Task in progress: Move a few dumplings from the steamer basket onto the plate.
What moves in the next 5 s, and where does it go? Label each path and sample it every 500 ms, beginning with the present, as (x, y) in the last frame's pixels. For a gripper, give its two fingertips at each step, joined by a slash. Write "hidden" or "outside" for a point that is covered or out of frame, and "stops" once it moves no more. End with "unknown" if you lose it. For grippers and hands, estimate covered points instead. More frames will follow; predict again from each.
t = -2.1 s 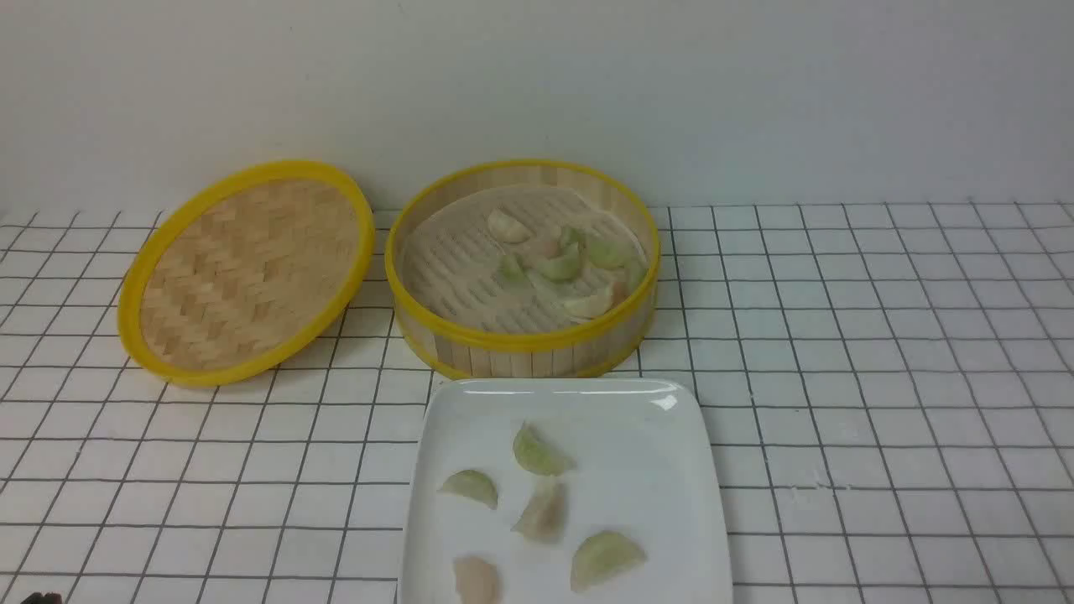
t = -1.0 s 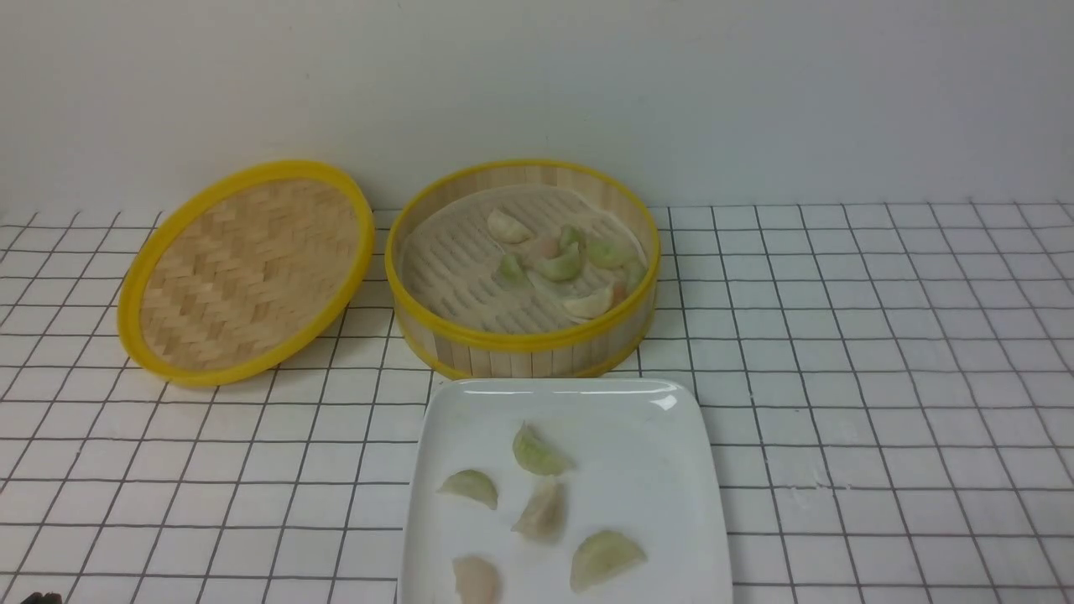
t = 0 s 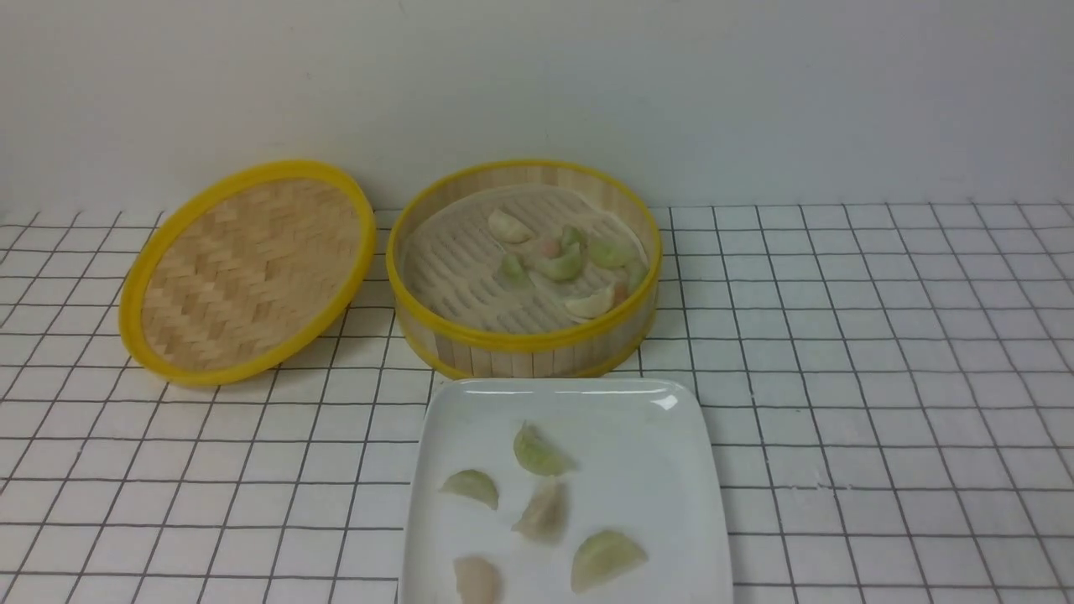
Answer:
small green dumpling: (512, 270) (512, 270) (512, 270) hidden hidden hidden hidden hidden hidden (463, 532) (463, 532)
robot's left gripper: outside (295, 283)/(295, 283) (444, 255)/(444, 255) (496, 233)/(518, 245) (509, 263)/(541, 284) (509, 237)/(536, 258) (445, 207)/(483, 227) (443, 521)/(479, 545) (435, 526)/(490, 562) (442, 493)/(448, 496) (332, 389)/(332, 389)
robot's right gripper: outside outside (1027, 276)/(1027, 275) (997, 296)/(997, 296) (996, 296)/(997, 296) (997, 300)/(997, 300) (939, 245)/(940, 245) (712, 171)/(713, 171) (608, 190)/(637, 181) (583, 256)/(617, 231) (612, 249)/(624, 240)

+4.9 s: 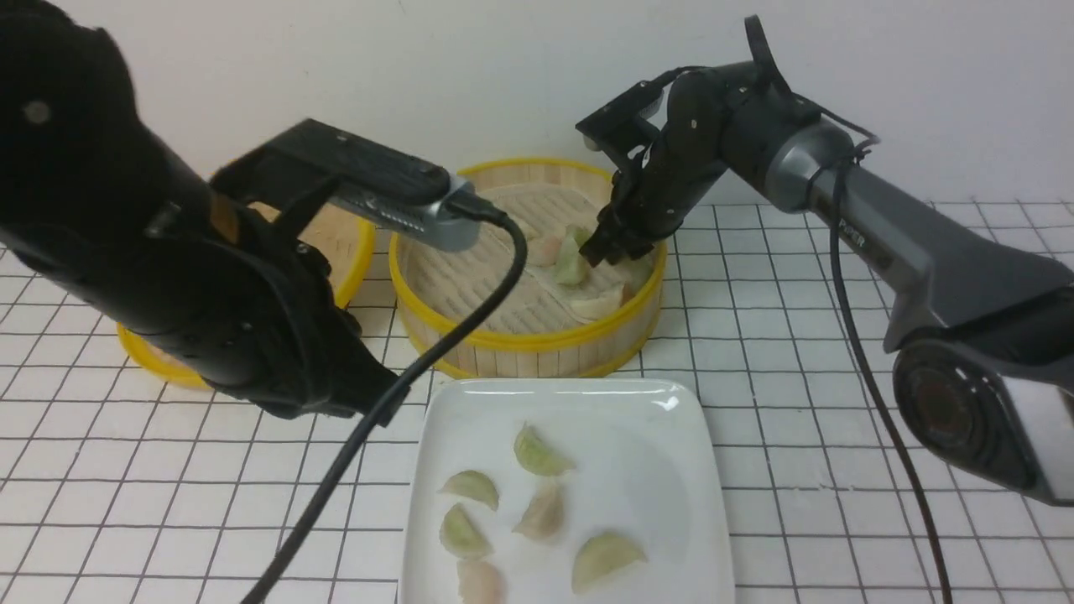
cream-white dumpling: (596, 304) hidden hidden hidden (596, 304) (598, 299) (598, 296) (594, 292) (594, 290) (594, 279) (598, 322)
robot's left gripper: (358, 405)/(358, 405) (203, 342)/(203, 342) (201, 425)/(201, 425) (203, 420)/(203, 420) (194, 432)/(194, 432) (179, 450)/(179, 450) (175, 444)/(175, 444) (176, 452)/(176, 452) (177, 463)/(177, 463) (177, 464)/(177, 464) (171, 471)/(171, 471)
robot's right gripper: (609, 255)/(620, 247) (639, 139)/(655, 132) (631, 434)/(648, 427) (563, 393)/(608, 371) (558, 259)/(600, 237) (564, 308)/(606, 287) (585, 303)/(606, 289) (579, 241)/(580, 241) (565, 267)/(587, 253) (574, 301)/(597, 286) (557, 229)/(588, 217)

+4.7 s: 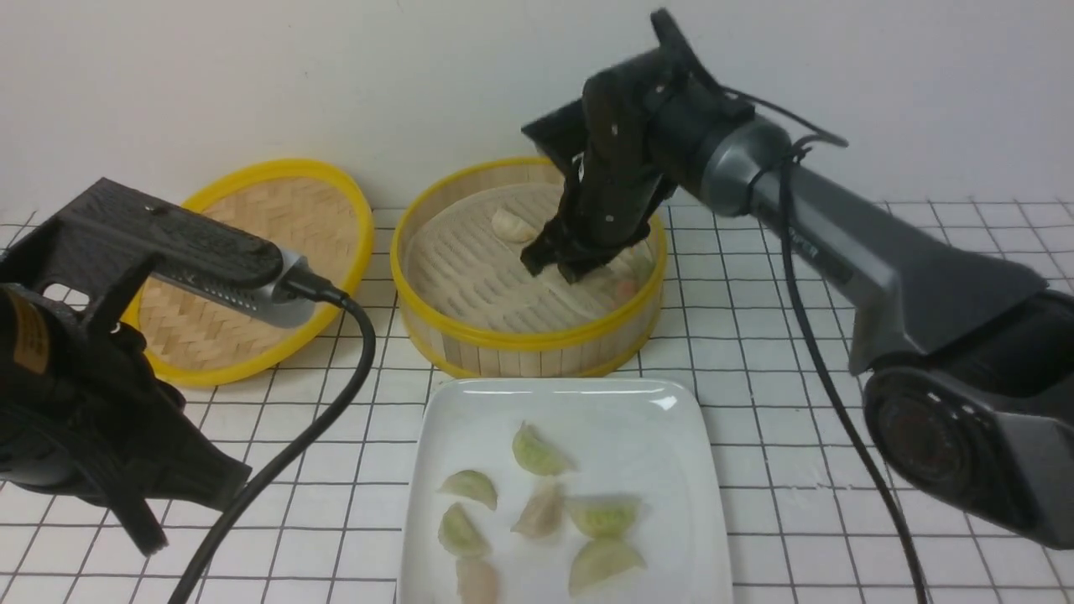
cream-white dumpling: (594, 275) (601, 353) (608, 432) (611, 463) stops
robot's left gripper: (177, 465)/(177, 465) (181, 474)/(181, 474) (195, 480)/(195, 480) (224, 464)/(224, 464) (280, 413)/(280, 413) (268, 378)/(268, 378) (46, 431)/(46, 431) (6, 415)/(6, 415) (33, 560)/(33, 560) outside outside
robot's right gripper: (568, 273)/(593, 259) (571, 389)/(602, 373) (573, 432)/(627, 404) (767, 113)/(769, 113) outside outside stops

